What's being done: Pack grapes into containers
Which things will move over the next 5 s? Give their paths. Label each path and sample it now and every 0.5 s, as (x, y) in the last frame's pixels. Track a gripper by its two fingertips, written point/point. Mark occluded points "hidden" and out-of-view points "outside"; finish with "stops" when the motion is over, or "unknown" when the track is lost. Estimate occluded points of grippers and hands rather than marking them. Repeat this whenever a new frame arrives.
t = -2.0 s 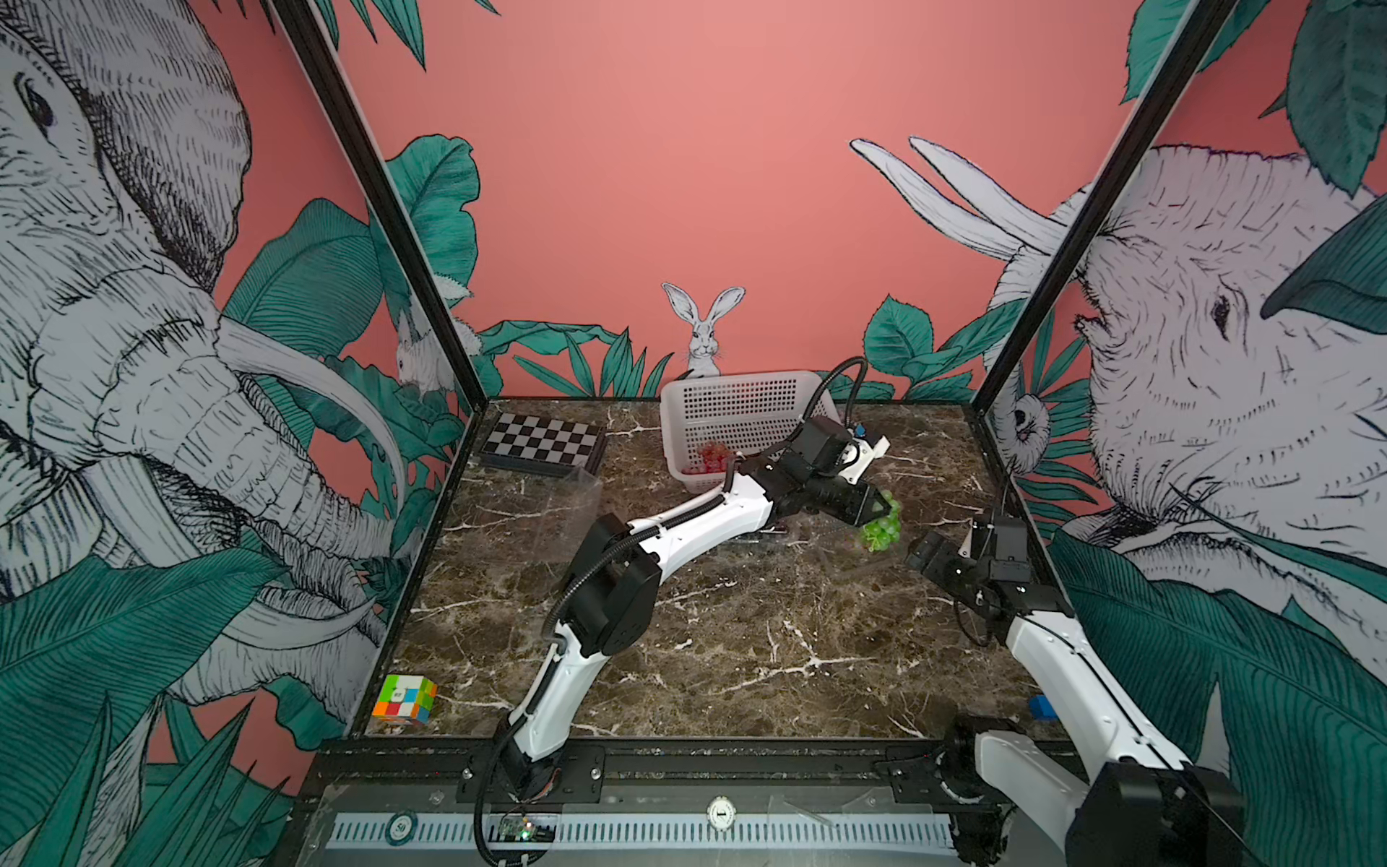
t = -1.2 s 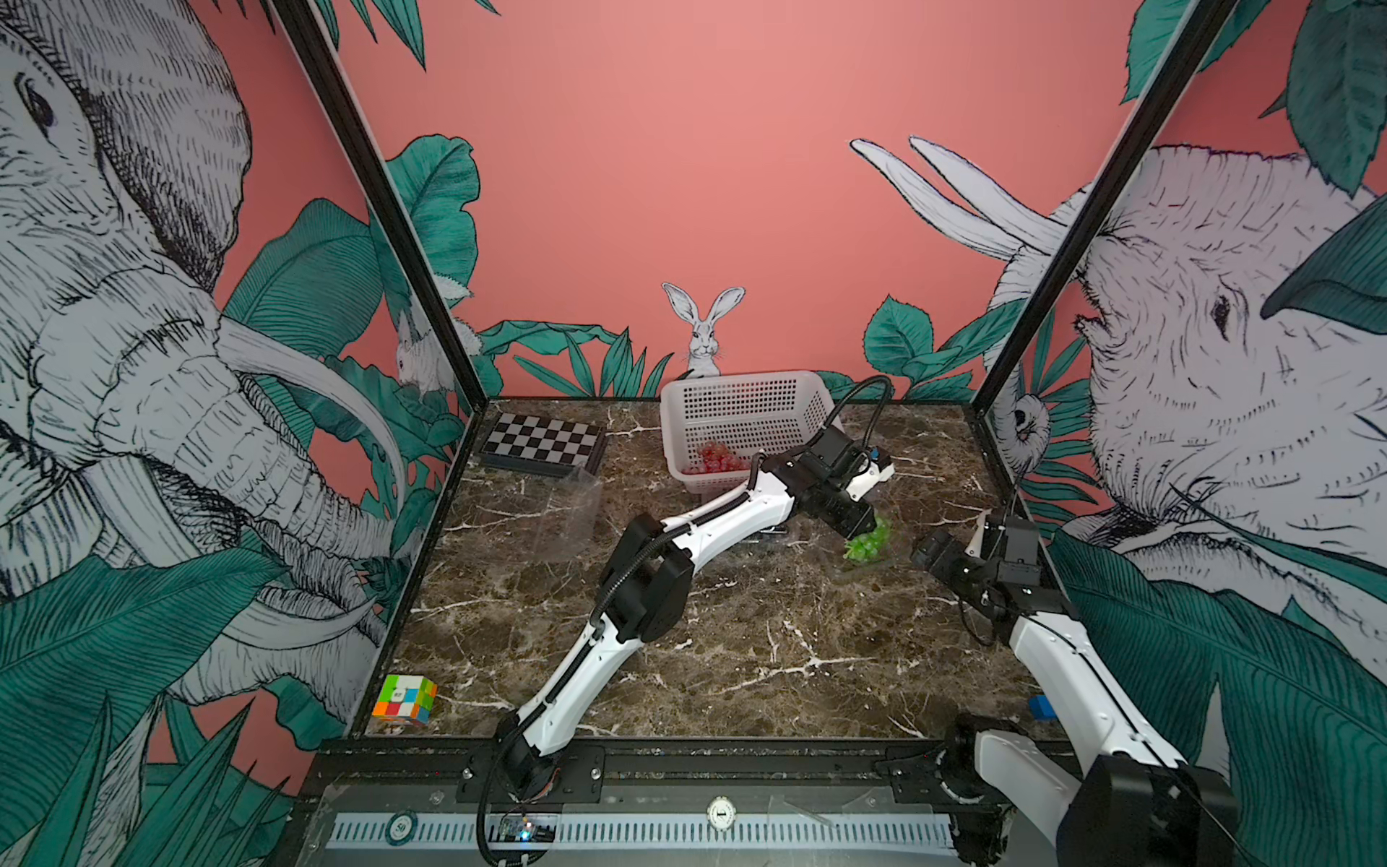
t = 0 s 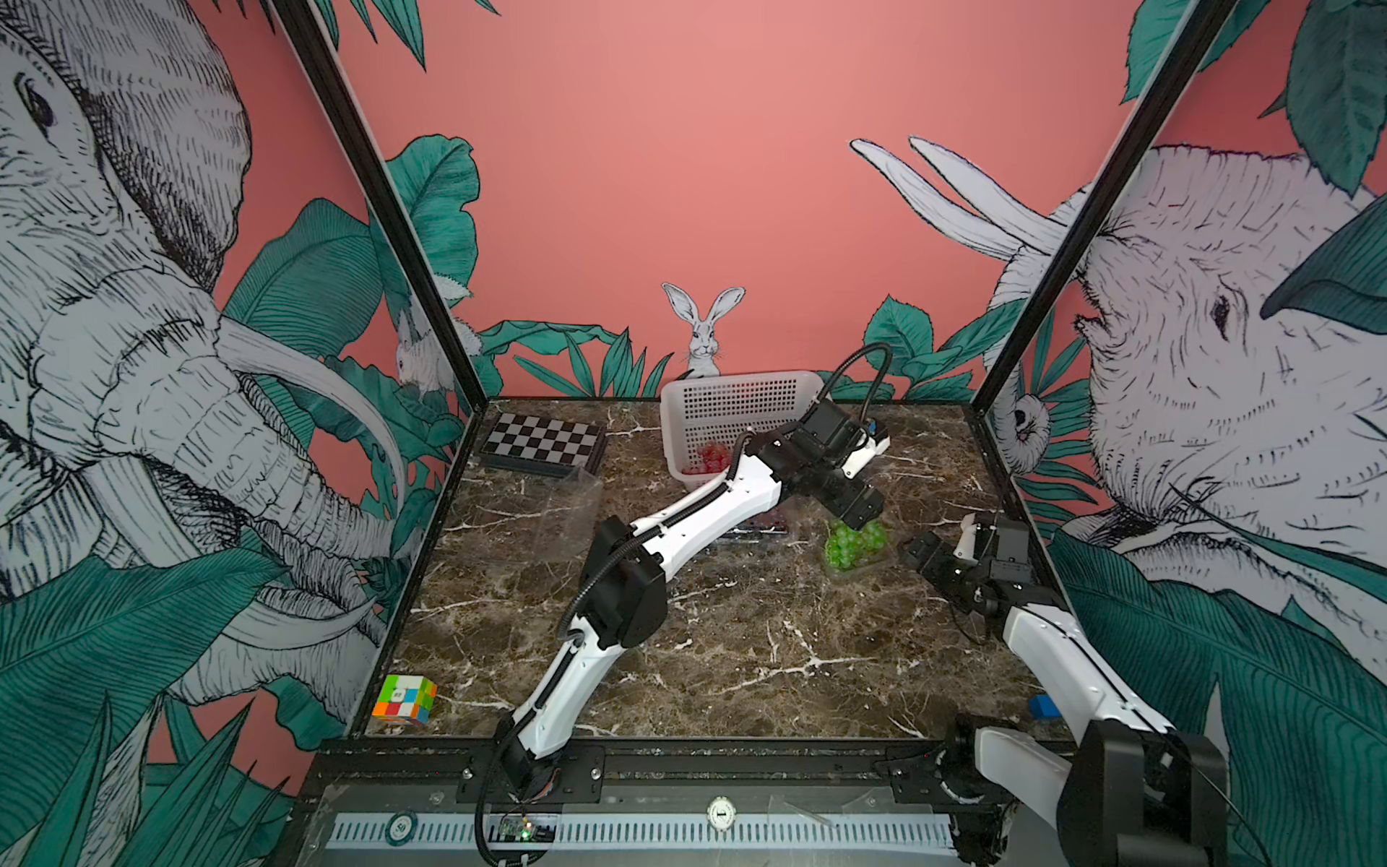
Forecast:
robot's left gripper: (839, 476)/(877, 509) (788, 423)/(831, 438) (820, 448)/(859, 457) (829, 448)/(868, 458) (853, 464)/(894, 479) (854, 504)/(895, 518) (856, 517)/(897, 531) stops
robot's right gripper: (900, 544)/(936, 576) (858, 549)/(889, 578) (839, 533)/(867, 560) (878, 532)/(911, 560) (916, 517)/(937, 555) (918, 507)/(929, 540) (909, 526)/(914, 549) (909, 525)/(910, 534) (909, 533)/(910, 541) stops

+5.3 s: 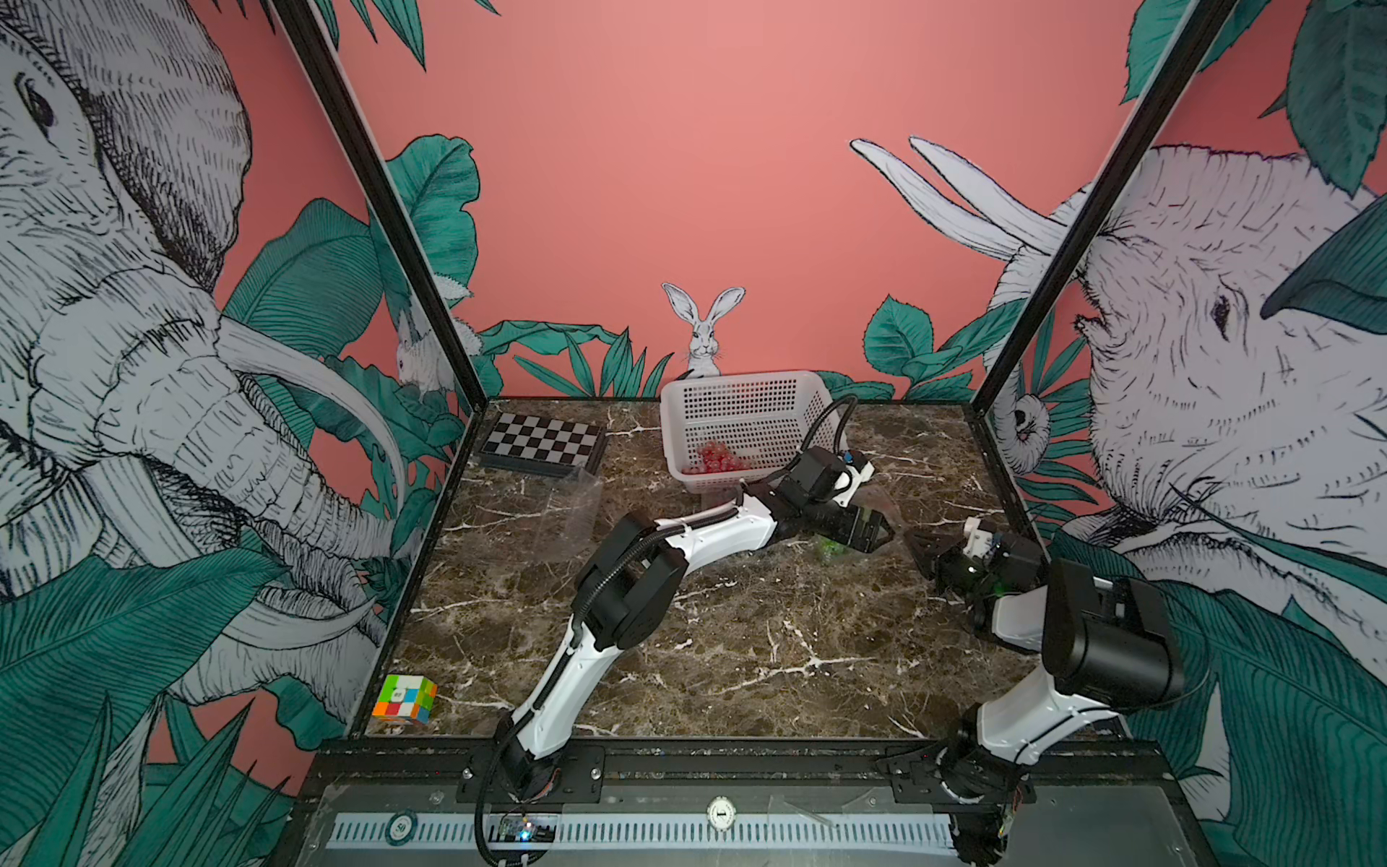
clear container of purple grapes: (748, 516) (748, 516) (748, 516) (746, 516) (739, 516) (726, 515) (708, 513) (696, 511) stops
robot's left gripper: (853, 521)/(893, 536) (852, 522)/(892, 537) (852, 523)/(891, 538) (849, 517)/(890, 533) (800, 512)/(844, 518) (807, 523)/(850, 521) (789, 527)/(831, 523) (767, 536)/(808, 528) (766, 560)/(799, 550) (787, 555)/(800, 550) (792, 553)/(800, 550)
robot's right gripper: (904, 535)/(904, 539) (904, 534)/(904, 537) (904, 536)/(904, 537) (905, 534)/(906, 545) (914, 514)/(926, 543) (895, 507)/(918, 538) (876, 512)/(896, 534) (863, 528)/(879, 546) (855, 529)/(870, 548) (863, 507)/(885, 526) (858, 515)/(876, 532)

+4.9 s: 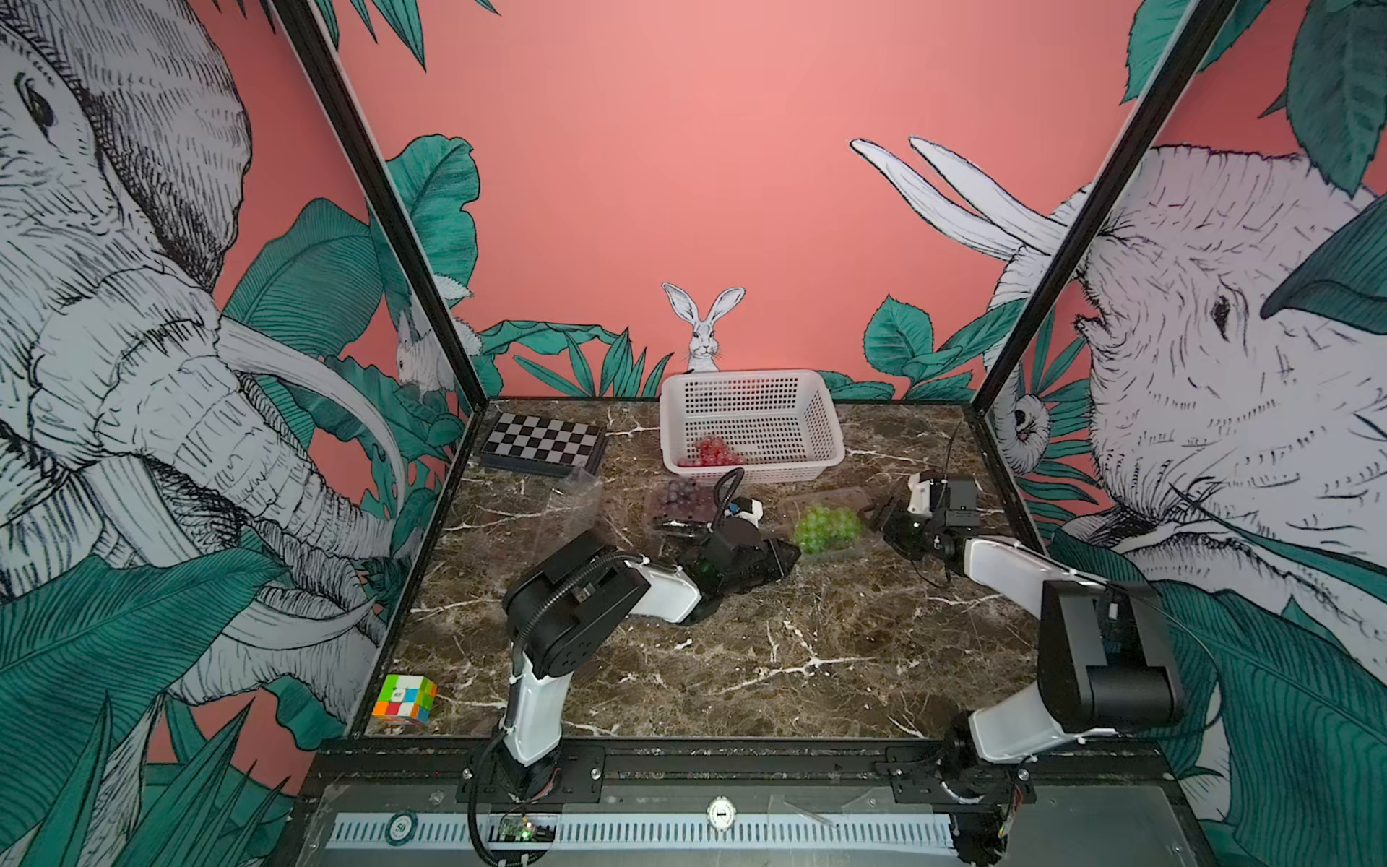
green grape bunch: (828, 527) (828, 525) (828, 525) (828, 525) (828, 525) (828, 526) (824, 525) (817, 523) (804, 520) (788, 514) (780, 510)
clear clamshell container: (830, 525) (830, 525) (830, 525) (830, 525) (830, 525) (830, 525) (826, 524) (820, 523) (808, 520) (791, 515) (782, 513)
robot's left gripper: (791, 554)/(799, 551) (794, 552)/(801, 549) (795, 550)/(799, 548) (795, 549)/(797, 548) (768, 554)/(804, 545) (779, 534)/(820, 525) (788, 535)/(829, 525) (763, 530)/(805, 522) (720, 492)/(766, 488) (655, 487)/(699, 476) (664, 502)/(705, 488)
robot's right gripper: (858, 513)/(877, 530) (857, 521)/(873, 536) (858, 523)/(872, 538) (858, 523)/(872, 538) (856, 527)/(872, 543) (855, 530)/(870, 545) (854, 531)/(868, 547) (846, 528)/(859, 544) (834, 525)/(846, 540) (817, 519)/(830, 533) (807, 512)/(820, 525)

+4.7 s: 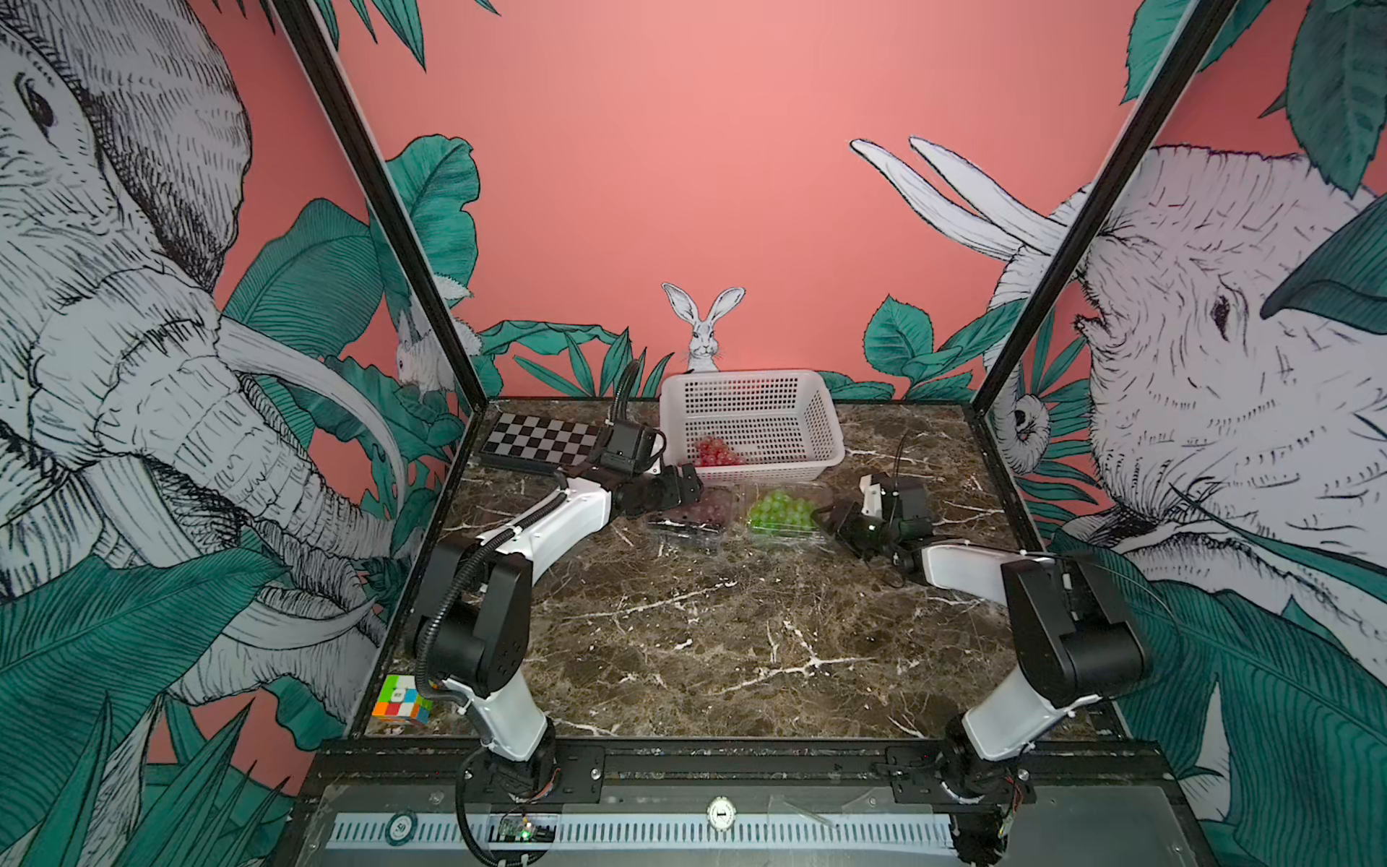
empty clear clamshell container: (542, 518) (542, 518) (542, 518) (542, 518) (542, 518) (542, 518) (536, 518) (521, 517) (514, 516) (515, 520) (519, 527)
robot's left gripper: (659, 500)/(702, 487) (667, 505)/(707, 489) (671, 503)/(710, 486) (668, 504)/(707, 487) (627, 453)/(678, 445) (565, 481)/(610, 464) (575, 500)/(602, 489) (581, 487)/(618, 471) (496, 460)/(548, 443) (519, 500)/(548, 493) (539, 512)/(547, 510)
robot's right gripper: (812, 516)/(824, 530) (805, 508)/(818, 521) (804, 506)/(818, 520) (808, 506)/(828, 524) (816, 488)/(849, 510) (768, 496)/(803, 513) (752, 516)/(786, 527) (731, 492)/(767, 501) (706, 485)/(752, 488) (723, 499)/(768, 498) (746, 484)/(790, 488)

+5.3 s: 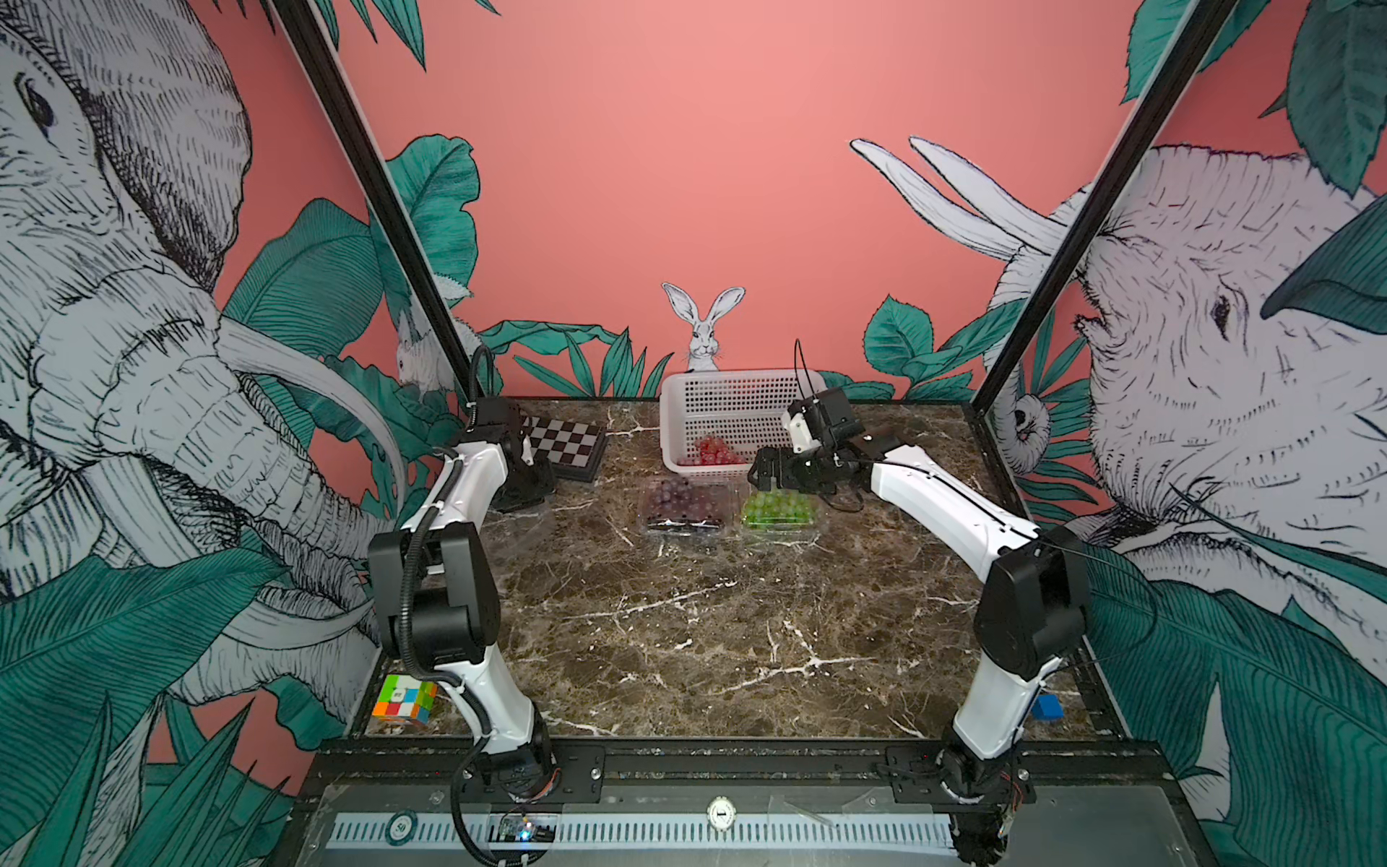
empty clear clamshell container: (520, 527) (553, 464) (742, 420) (853, 441) (889, 475) (910, 522) (910, 527) (906, 539) stops
robot's left gripper: (543, 499)/(544, 499) (582, 436)/(582, 436) (761, 408)/(761, 408) (884, 488)/(885, 489) (890, 523)/(893, 527) (885, 517)/(904, 538) (851, 478)/(894, 503) (847, 472)/(892, 483) (867, 528)/(908, 526) (862, 561)/(905, 556) (857, 569)/(899, 562)
robot's right gripper: (748, 477)/(791, 483) (770, 464)/(811, 478) (842, 481)/(874, 512) (896, 506)/(918, 546) (925, 511)/(946, 554) (935, 508)/(957, 552) (945, 504)/(970, 546) (924, 551)/(948, 584) (917, 580)/(940, 609) (917, 570)/(940, 599) (926, 552)/(957, 582)

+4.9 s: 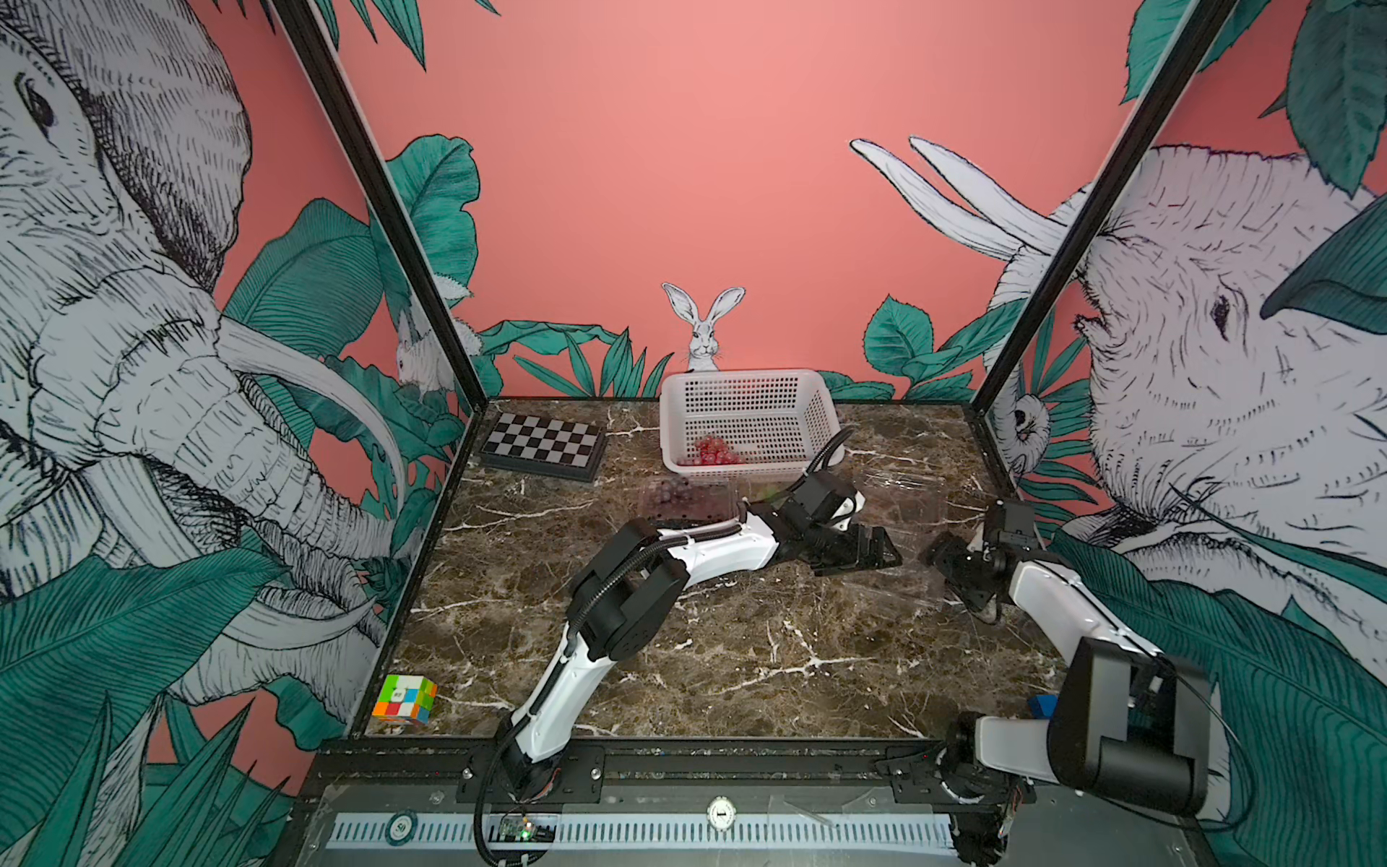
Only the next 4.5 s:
empty clear clamshell container: (899, 546) (902, 548) (895, 564) (896, 540) (883, 509) (879, 492) stops
robot's left gripper: (857, 567)/(900, 561) (856, 570)/(898, 563) (856, 568)/(899, 562) (852, 538)/(895, 530) (815, 477)/(856, 466) (799, 494)/(840, 483) (791, 493)/(832, 482) (728, 446)/(770, 435) (681, 428)/(725, 420) (651, 437)/(693, 427)
robot's right gripper: (922, 555)/(951, 585) (928, 565)/(950, 584) (933, 582)/(934, 583) (941, 546)/(941, 546) (925, 497)/(925, 497) (915, 490)/(922, 491) (911, 488)/(930, 491) (903, 446)/(947, 458) (795, 412)/(837, 417) (717, 445)/(755, 442)

